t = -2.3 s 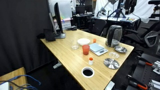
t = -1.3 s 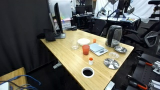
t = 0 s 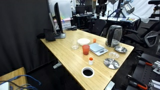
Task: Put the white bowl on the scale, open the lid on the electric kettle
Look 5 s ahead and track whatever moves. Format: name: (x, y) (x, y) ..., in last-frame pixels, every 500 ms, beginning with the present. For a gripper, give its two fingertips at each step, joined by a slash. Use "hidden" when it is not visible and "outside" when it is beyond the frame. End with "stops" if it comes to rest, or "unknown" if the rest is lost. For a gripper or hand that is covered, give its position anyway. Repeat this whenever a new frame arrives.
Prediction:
gripper: (103, 17)/(98, 19) (94, 19)/(88, 21) (91, 24)/(85, 26) (93, 29)/(87, 31) (93, 30)/(87, 32) (90, 35)/(85, 36) (89, 37)/(83, 38) (90, 39)/(84, 41) (90, 40)/(85, 42) (89, 41)/(87, 42) (89, 40)/(88, 40)

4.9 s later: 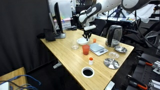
white bowl: (83, 41) (83, 41) (82, 40) (82, 38) (83, 36) (86, 36) (91, 38) (95, 41) (94, 43) stops
gripper: (89, 40)/(88, 41) (89, 40)/(88, 40) (87, 38)/(86, 38) (86, 36)/(85, 36) (87, 34)/(86, 34) (90, 33)/(90, 33) (96, 36)/(96, 36) (101, 38)/(100, 38) (99, 41)/(98, 41) (100, 40)/(99, 40) (103, 40)/(99, 40)

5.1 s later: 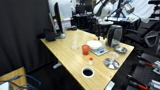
electric kettle lid: (116, 26) (116, 26) (116, 26) (116, 26) (116, 26) (116, 26) (116, 26) (116, 26) (116, 26) (117, 25) (117, 22)
gripper: (104, 39)/(99, 40) (104, 34)/(98, 35) (102, 26)/(97, 28) (103, 24)/(97, 27) (102, 26)/(99, 27) (104, 27)/(104, 27) (106, 26)/(106, 26) (109, 26)/(109, 27) (110, 29)/(110, 29) (111, 30)/(111, 30) (110, 31)/(110, 31)

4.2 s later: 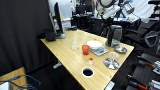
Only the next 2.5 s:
electric kettle lid: (116, 26) (117, 24) (118, 21) stops
gripper: (110, 29)/(110, 29) (111, 30)/(110, 30) (109, 34)/(109, 34) (107, 36)/(107, 36) (104, 33)/(103, 33) (105, 31)/(103, 32)

